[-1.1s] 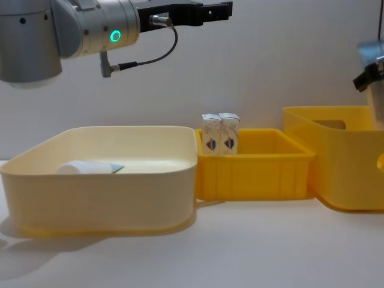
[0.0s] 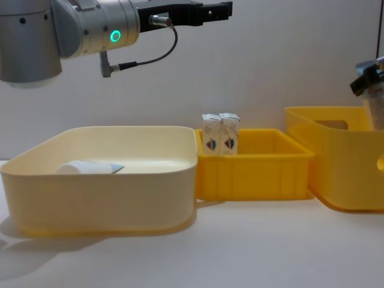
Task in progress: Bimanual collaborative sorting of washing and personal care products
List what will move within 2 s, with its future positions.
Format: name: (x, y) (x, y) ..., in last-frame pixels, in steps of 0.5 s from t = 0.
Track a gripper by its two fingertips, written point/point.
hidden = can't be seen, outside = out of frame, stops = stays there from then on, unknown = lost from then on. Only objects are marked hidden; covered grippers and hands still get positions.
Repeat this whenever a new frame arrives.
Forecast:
right gripper: (353, 89)/(358, 93) (345, 94)/(349, 100) (349, 99)/(352, 104) (353, 99)/(357, 104) (354, 100)/(359, 104)

